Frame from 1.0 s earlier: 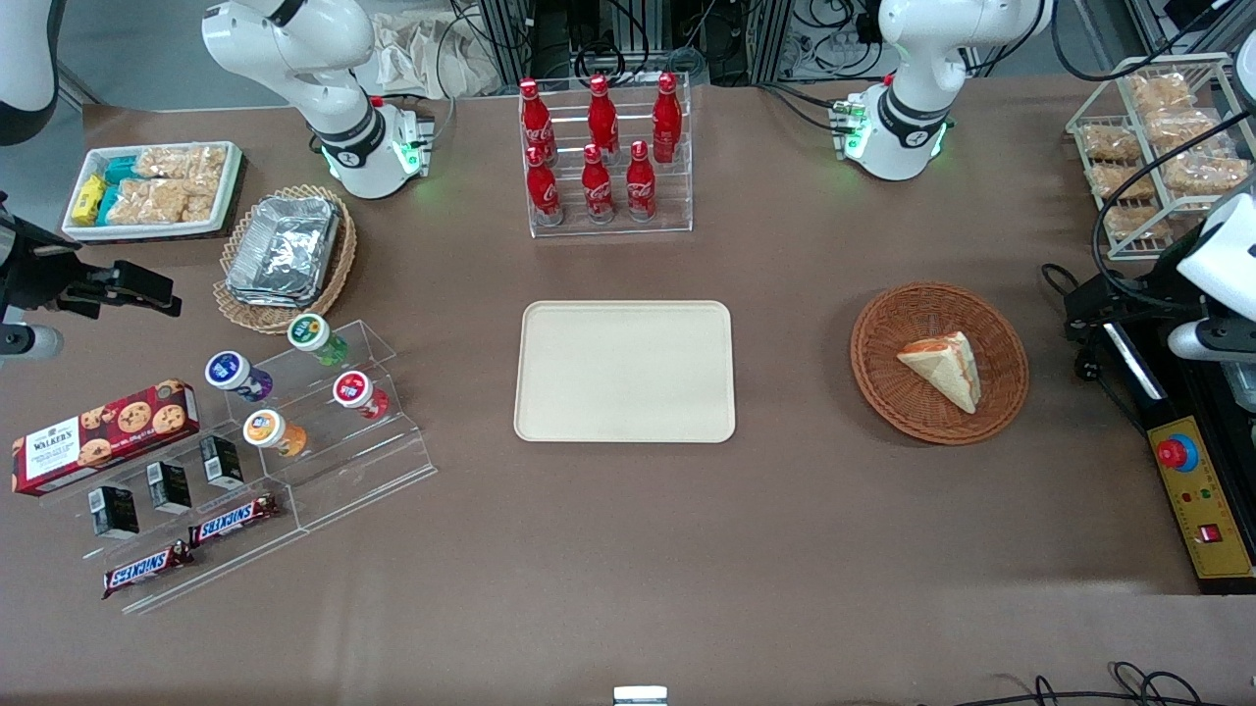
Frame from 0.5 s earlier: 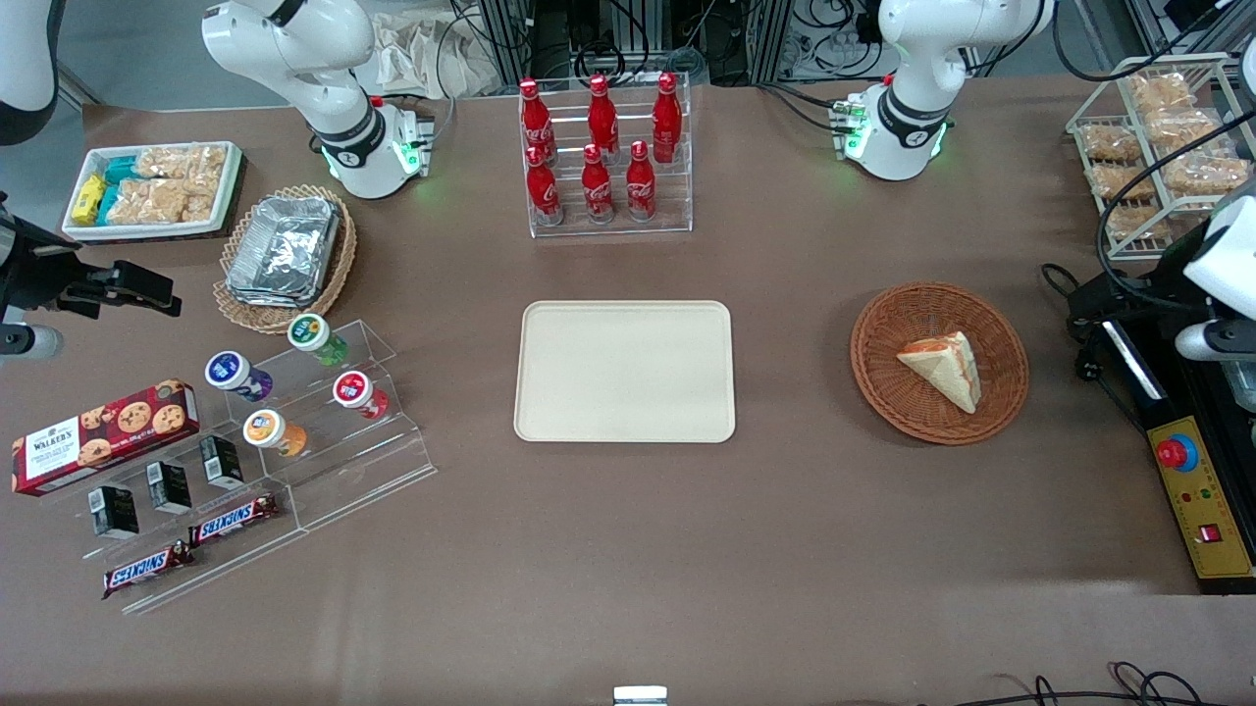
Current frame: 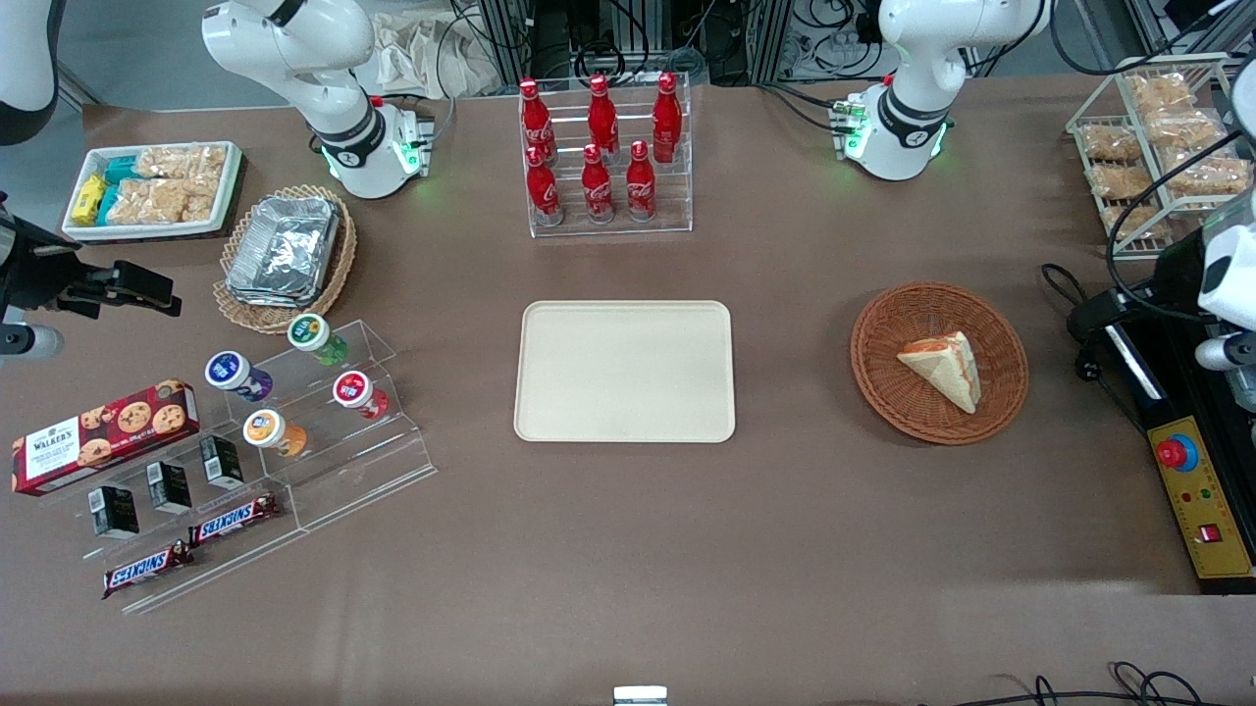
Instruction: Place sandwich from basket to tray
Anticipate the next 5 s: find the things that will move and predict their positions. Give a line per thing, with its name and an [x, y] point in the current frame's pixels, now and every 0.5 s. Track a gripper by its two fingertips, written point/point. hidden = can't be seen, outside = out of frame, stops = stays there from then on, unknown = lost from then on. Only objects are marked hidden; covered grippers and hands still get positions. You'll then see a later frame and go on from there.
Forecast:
triangular sandwich: [946, 367] [946, 367] [946, 367] [946, 367] [946, 367] [953, 366] [980, 362] [1008, 340] [906, 331] [777, 364] [718, 390]
right gripper: [1071, 329]/[1075, 310] [1011, 346]/[1018, 328] [978, 366]/[985, 348] [954, 375]/[967, 355] [945, 376]/[958, 355] [950, 372]/[964, 353] [980, 365]/[994, 347] [1001, 326]/[1019, 308] [891, 297]/[918, 294] [762, 349]/[789, 351] [704, 389]/[729, 391]

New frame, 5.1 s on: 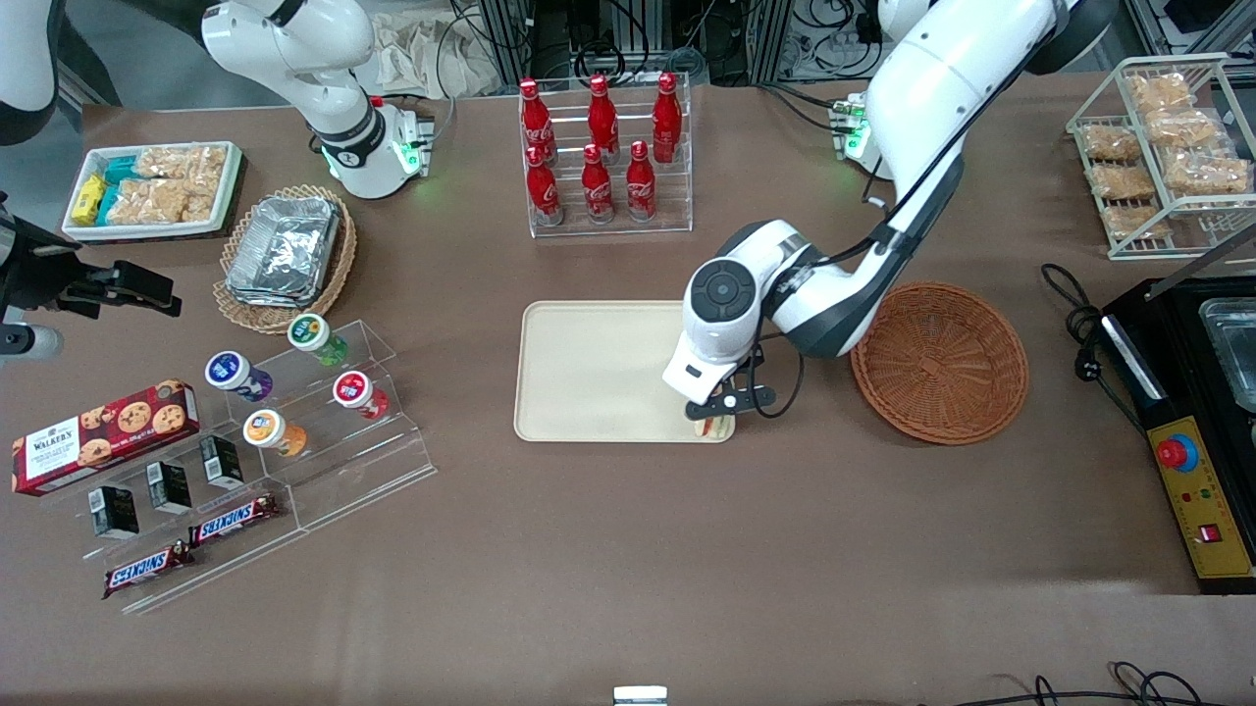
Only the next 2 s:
right gripper: [697, 394]/[722, 396] [689, 398]/[717, 398] [688, 401]/[717, 401] [726, 392]/[763, 395] [858, 378]/[893, 384]

